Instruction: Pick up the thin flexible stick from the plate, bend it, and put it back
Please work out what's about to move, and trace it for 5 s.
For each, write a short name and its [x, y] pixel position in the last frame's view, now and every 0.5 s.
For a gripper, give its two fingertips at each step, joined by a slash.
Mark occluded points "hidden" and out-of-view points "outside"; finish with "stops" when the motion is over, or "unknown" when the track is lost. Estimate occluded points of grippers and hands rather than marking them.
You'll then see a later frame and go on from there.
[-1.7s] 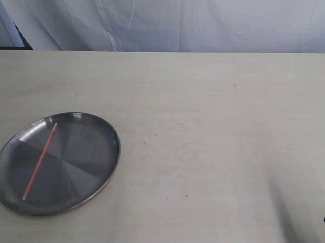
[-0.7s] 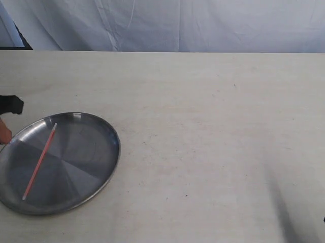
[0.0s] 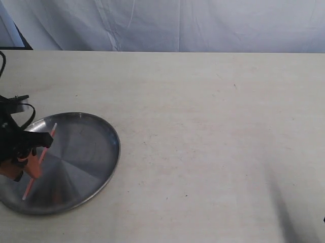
thin orange flexible stick: [40, 161] [40, 161] [36, 156] [43, 142] [78, 119] [120, 103] [140, 103] [141, 100] [141, 99] [141, 98] [139, 96]
robot's left gripper: [23, 182]/[42, 179] [15, 194]/[35, 193] [25, 195]/[27, 195] [28, 179]/[30, 179] [71, 156]/[72, 156] [118, 156]/[119, 156] [130, 155]/[131, 155] [133, 151]/[134, 151] [135, 148]/[135, 148] [136, 146]/[136, 146] [134, 145]/[140, 145]
robot's right gripper: outside outside outside outside outside outside outside [243, 46]/[256, 62] [139, 46]/[160, 63] [138, 61]/[139, 62] [137, 59]/[138, 60]

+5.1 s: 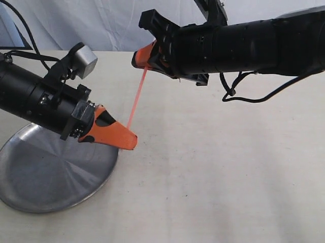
thin orange flexible stick: [138, 96] [142, 93] [145, 92] [147, 95] [145, 98] [146, 101] [146, 104] [146, 108] [145, 111] [145, 114] [145, 115]
robot's left gripper: [135, 146]/[137, 146] [141, 139]/[141, 139] [142, 127]/[143, 128] [143, 126]/[143, 127] [137, 112]/[137, 113] [139, 104]/[139, 105] [135, 97]/[136, 98] [133, 100]/[134, 101] [132, 104]/[133, 104] [132, 107]/[132, 107] [131, 111]/[132, 111]
robot's right gripper: [135, 58]/[136, 59] [133, 54]/[135, 55] [141, 65]/[142, 65] [138, 75]/[140, 76] [141, 86]/[142, 86] [140, 99]/[141, 98] [138, 110]/[139, 109] [136, 116]/[136, 116] [133, 121]/[134, 120] stops

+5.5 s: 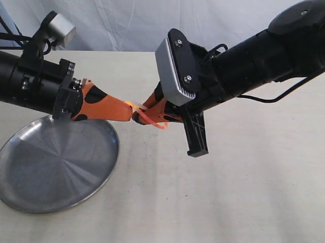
thin orange flexible stick: [146, 117] [145, 117] [142, 118] [142, 117] [142, 117] [143, 116] [145, 117] [169, 134] [165, 130] [160, 113] [158, 106]
robot's left gripper: [131, 111]/[132, 112] [130, 113]/[131, 113] [128, 114]/[129, 114] [127, 113]/[128, 112] [130, 111]/[131, 111] [131, 110]/[132, 109] [131, 110]/[132, 110] [125, 90]/[126, 90] [100, 87]/[100, 87] [109, 98]/[110, 98] [131, 126]/[144, 125]
robot's right gripper: [137, 123]/[136, 121] [131, 131]/[131, 129] [133, 129]/[133, 127] [135, 128]/[135, 126] [139, 125]/[138, 123] [140, 124]/[140, 122] [137, 125]/[136, 123] [140, 145]/[139, 144] [135, 108]/[136, 107] [159, 80]/[160, 80] [156, 74]/[157, 74]

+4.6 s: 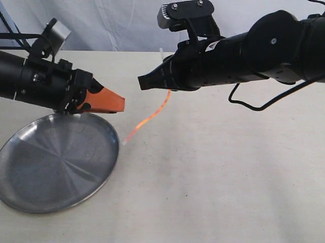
thin orange flexible stick: [159, 108] [158, 105] [159, 104] [162, 104] [164, 103] [165, 101] [159, 96] [155, 96] [158, 103] stops
robot's left gripper: [120, 108]/[125, 106] [134, 128]/[144, 129] [142, 124]/[144, 124] [143, 122]/[145, 123] [146, 118]/[147, 118] [147, 117]/[148, 117] [145, 116]/[146, 117] [142, 115]/[143, 116] [141, 113]/[142, 114] [141, 111]/[142, 112] [141, 110]/[142, 110]
robot's right gripper: [157, 76]/[158, 76] [155, 74]/[156, 73] [155, 75]/[156, 75] [155, 78]/[156, 78] [155, 81]/[156, 80] [152, 76]/[153, 76] [143, 66]/[144, 67] [128, 67]/[129, 68] [129, 81]/[130, 83] [128, 82]/[129, 84] [131, 83]/[132, 85]

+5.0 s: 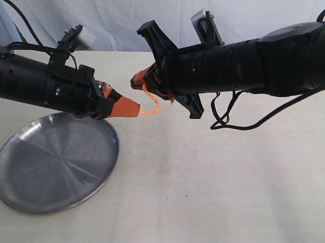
thin orange flexible stick: [157, 104] [157, 106] [154, 112] [151, 118] [141, 131] [94, 145] [74, 153] [71, 157] [78, 157] [81, 160] [85, 163]
robot's left gripper: [141, 110]/[142, 110] [141, 109]/[142, 110] [141, 108]/[142, 108] [140, 111]/[141, 111] [91, 96]/[110, 95] [43, 71]/[44, 71] [41, 70]/[41, 70] [36, 72]/[36, 72] [32, 73]/[32, 73] [32, 73]/[32, 73] [31, 70]/[31, 70]
robot's right gripper: [131, 83]/[132, 85] [132, 85]/[133, 86] [133, 89]/[134, 90] [136, 88]/[137, 89] [140, 89]/[141, 90] [89, 117]/[90, 117] [63, 119]/[64, 120] [61, 126]/[76, 131] [78, 111]/[100, 118] [86, 133]/[112, 133] [121, 124]/[128, 121]

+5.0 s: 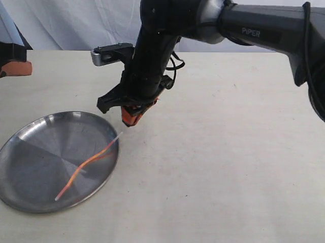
robot's left gripper: [31, 70]/[31, 70] outside outside outside outside outside outside outside outside outside outside
robot's right gripper: [121, 124]/[128, 121] [186, 82]/[187, 81] [240, 78]/[241, 77] outside outside outside stops

